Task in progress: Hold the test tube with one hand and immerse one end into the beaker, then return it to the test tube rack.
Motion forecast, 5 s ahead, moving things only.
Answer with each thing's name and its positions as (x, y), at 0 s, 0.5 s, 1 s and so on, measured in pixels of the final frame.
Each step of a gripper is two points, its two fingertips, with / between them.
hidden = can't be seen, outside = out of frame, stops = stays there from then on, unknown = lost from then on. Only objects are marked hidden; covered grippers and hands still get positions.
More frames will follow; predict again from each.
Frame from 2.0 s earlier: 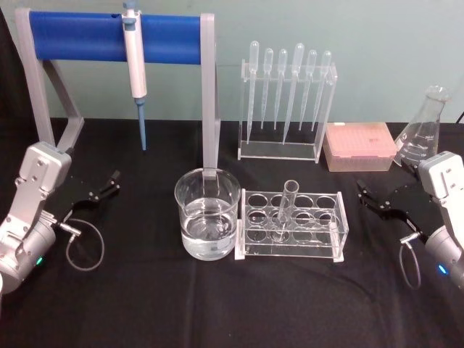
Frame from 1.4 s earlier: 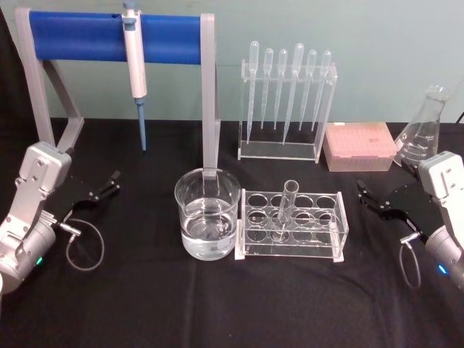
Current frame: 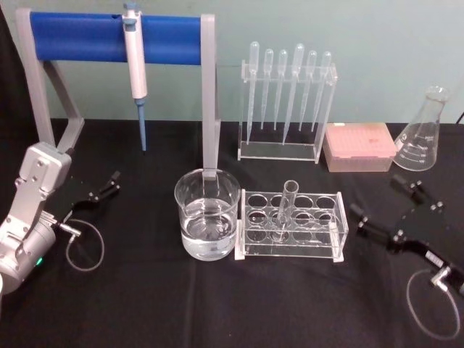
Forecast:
clear glass test tube: (285, 212) (285, 212) (285, 212) (285, 212) (285, 212) (286, 212) (288, 207) (288, 187) (291, 157) (294, 142) (294, 142)
robot's right gripper: (353, 213)/(392, 184) (303, 243)/(337, 207) (266, 217)/(300, 181) (258, 214)/(292, 179) (262, 209)/(288, 182) (272, 200)/(281, 191) (272, 200)/(280, 192) (269, 174)/(276, 165) (275, 141)/(281, 132) (276, 130)/(282, 121) (276, 130)/(282, 120)

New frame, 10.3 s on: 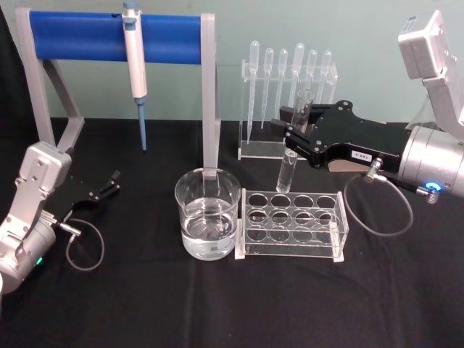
clear glass test tube: (294, 142) (294, 142) (294, 142) (294, 142) (294, 142) (294, 142) (268, 128) (214, 123) (213, 156) (212, 182) (211, 190)
robot's right gripper: (276, 129)/(283, 120) (276, 129)/(283, 120) (276, 129)/(283, 120) (276, 129)/(283, 120) (276, 129)/(283, 120) (276, 129)/(283, 120) (246, 114)/(253, 103) (192, 111)/(198, 101) (191, 146)/(197, 136) (195, 172)/(201, 163) (193, 180)/(199, 171)

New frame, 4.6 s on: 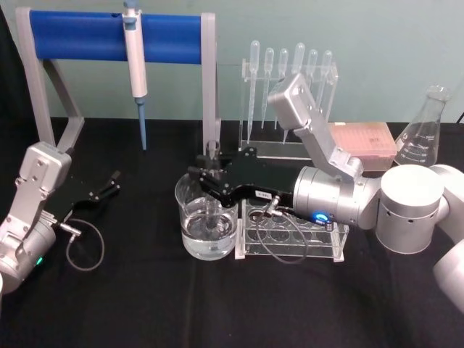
clear glass test tube: (212, 186) (211, 191) (212, 196) stops
robot's right gripper: (194, 175)/(200, 167) (193, 182)/(200, 173) (193, 188)/(200, 180) stops

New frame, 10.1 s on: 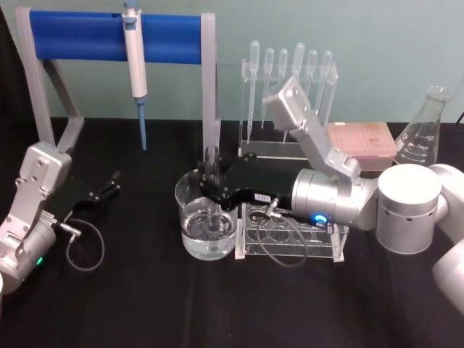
clear glass test tube: (212, 191) (216, 159) (227, 136) (270, 153) (294, 170) (302, 177) (298, 177) (293, 179) (288, 193) (286, 203) (286, 206)
robot's right gripper: (194, 181)/(200, 173) (193, 145)/(200, 136) (203, 114)/(210, 103) (253, 137)/(261, 127) (277, 157)/(285, 148) (288, 163)/(297, 155) (282, 162)/(290, 154) (277, 162)/(285, 155) (273, 179)/(280, 171) (271, 188)/(279, 181) (271, 187)/(280, 179)

